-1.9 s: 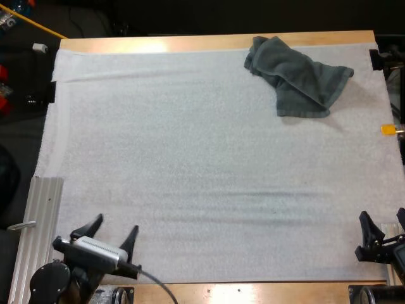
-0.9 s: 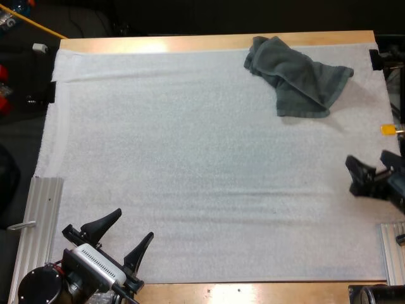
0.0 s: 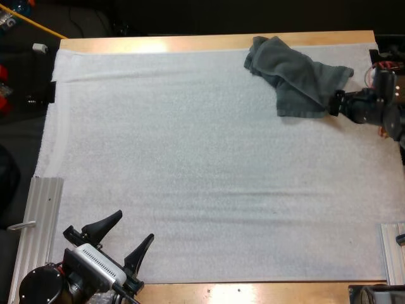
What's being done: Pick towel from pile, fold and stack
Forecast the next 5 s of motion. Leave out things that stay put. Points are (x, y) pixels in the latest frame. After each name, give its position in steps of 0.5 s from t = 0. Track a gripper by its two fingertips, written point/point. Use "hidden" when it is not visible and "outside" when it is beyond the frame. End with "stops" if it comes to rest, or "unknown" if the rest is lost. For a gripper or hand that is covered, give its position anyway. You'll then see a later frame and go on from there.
dark gray towel: (291, 79) (291, 79) (291, 79) (292, 78) (308, 83) (314, 113) (266, 151) (225, 172) (236, 162) (245, 151) (247, 149)
robot's right gripper: (328, 102)/(356, 100) (320, 98)/(346, 97) (319, 104)/(335, 104) (326, 103)/(327, 103) (340, 57)/(341, 57) (362, 63)/(363, 63) (275, 118)/(275, 118) (233, 123)/(234, 123) (254, 92)/(255, 92) (249, 97)/(283, 83) (272, 119)/(306, 102)

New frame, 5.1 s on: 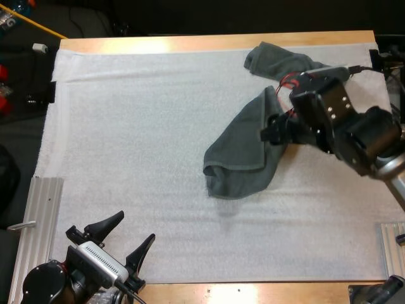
dark gray towel: (247, 149) (247, 149) (247, 149) (247, 149) (247, 145) (214, 147) (201, 164) (215, 188) (222, 197) stops
robot's left gripper: (123, 219)/(150, 238) (123, 219)/(150, 238) (129, 237)/(154, 254) (130, 239)/(155, 255) (130, 239)/(155, 255) (130, 239)/(155, 255) (130, 239)/(155, 255) (130, 239)/(155, 255) (133, 240)/(157, 258) (145, 230)/(167, 246) (172, 218)/(189, 234)
robot's right gripper: (269, 125)/(302, 106) (239, 172)/(265, 149) (218, 187)/(239, 164) (206, 195)/(228, 178) (218, 188)/(220, 187) (203, 132)/(203, 132) (210, 145)/(210, 145) (285, 197)/(286, 197) (291, 202)/(310, 185) (307, 201)/(333, 185) (314, 204)/(342, 189)

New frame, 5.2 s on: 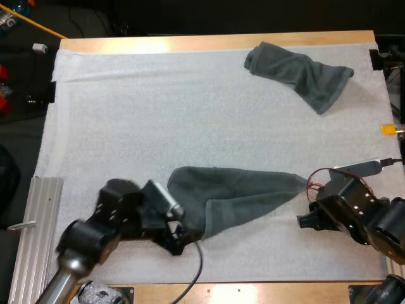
dark gray towel: (225, 197) (225, 197) (226, 197) (227, 198) (229, 199) (231, 201) stops
robot's left gripper: (188, 214)/(205, 228) (203, 209)/(222, 214) (208, 210)/(227, 210) (219, 213)/(237, 214) (228, 211)/(237, 213) (232, 226)/(232, 226) (237, 228)/(237, 229) (230, 234)/(230, 234) stops
robot's right gripper: (315, 208)/(343, 194) (317, 211)/(344, 197) (317, 211)/(344, 197) (317, 211)/(344, 197) (317, 211)/(344, 197) (320, 209)/(348, 196) (322, 191)/(349, 184) (308, 193)/(331, 188) (299, 201)/(320, 196) (295, 200)/(314, 197) (302, 199)/(304, 199)

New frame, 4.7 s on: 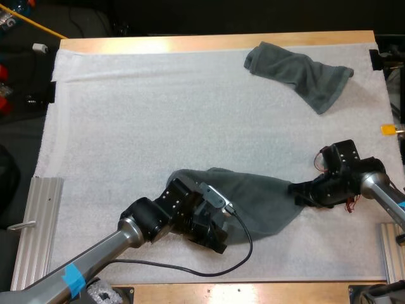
dark gray towel: (232, 203) (232, 203) (246, 196) (271, 199) (269, 208) (253, 188) (243, 171) (240, 166) (238, 162) stops
robot's left gripper: (230, 234)/(230, 234) (230, 234)/(230, 234) (231, 217)/(231, 217) (227, 202)/(227, 202) (211, 202)/(212, 202) (210, 175)/(211, 176) (201, 128)/(201, 128) (197, 112)/(197, 112) (183, 100)/(208, 109) (166, 116)/(190, 124) (154, 169)/(180, 180)
robot's right gripper: (298, 200)/(311, 198) (303, 199)/(304, 199) (309, 179)/(310, 179) (328, 174)/(328, 174) (344, 191)/(344, 190) (331, 161)/(331, 161) (300, 124)/(301, 125) (298, 115)/(298, 115) (284, 100)/(309, 101) (300, 122)/(328, 117) (321, 163)/(352, 156)

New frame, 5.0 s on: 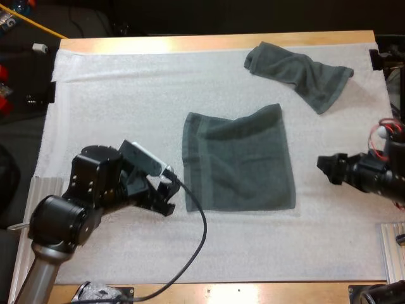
robot's left gripper: (154, 169)/(180, 180) (149, 200)/(174, 210) (152, 219)/(176, 227) (157, 217)/(180, 224) (157, 217)/(180, 224) (157, 215)/(181, 222) (166, 201)/(188, 208) (182, 202)/(203, 202) (190, 206)/(210, 203) (195, 203)/(214, 198) (203, 207)/(223, 201)
robot's right gripper: (321, 163)/(352, 156) (321, 201)/(350, 195) (304, 199)/(329, 198) (293, 201)/(311, 204) (286, 195)/(300, 200) (288, 198)/(293, 200) (299, 205)/(299, 205) (300, 207)/(300, 207) stops

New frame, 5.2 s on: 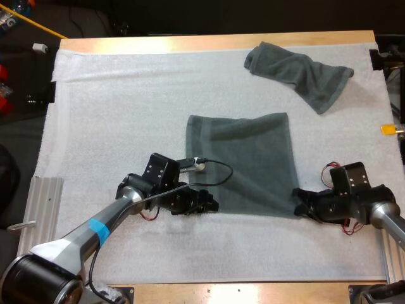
dark gray towel: (243, 166) (243, 168) (243, 171) (246, 191) (244, 193) (243, 182) (243, 175) (244, 172) stops
robot's left gripper: (204, 207)/(222, 201) (209, 202)/(212, 202) (196, 209)/(197, 209) (194, 223)/(194, 223) (206, 211)/(206, 211) (201, 180)/(202, 180) (200, 169)/(200, 169) (201, 158)/(201, 158) (196, 156)/(206, 154) (194, 151)/(211, 148) (183, 154)/(201, 155)
robot's right gripper: (300, 209)/(301, 209) (299, 211)/(299, 211) (301, 213)/(302, 213) (305, 230)/(305, 230) (286, 209)/(287, 209) (280, 184)/(280, 184) (290, 167)/(290, 167) (295, 157)/(296, 158) (288, 149)/(298, 159) (275, 138)/(293, 142) (285, 154)/(308, 153)

